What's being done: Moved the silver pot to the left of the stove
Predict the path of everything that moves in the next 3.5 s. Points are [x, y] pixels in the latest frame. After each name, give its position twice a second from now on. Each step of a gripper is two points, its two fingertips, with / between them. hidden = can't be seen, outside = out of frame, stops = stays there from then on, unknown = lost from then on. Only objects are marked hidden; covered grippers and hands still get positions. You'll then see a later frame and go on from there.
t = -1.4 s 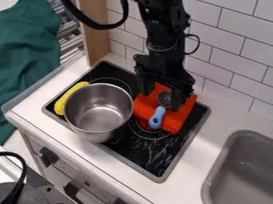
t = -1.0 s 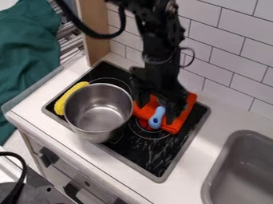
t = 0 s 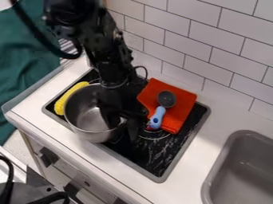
silver pot: [99, 112] [103, 105] [109, 100] [125, 90] [139, 67] [123, 72] [121, 68] [118, 65]
black robot gripper: [113, 129]/[133, 142] [122, 120]/[133, 129] [130, 112]/[136, 117] [146, 98]/[151, 102] [158, 75]/[163, 79] [142, 79]/[147, 84] [140, 77]/[145, 82] [137, 75]/[143, 80]

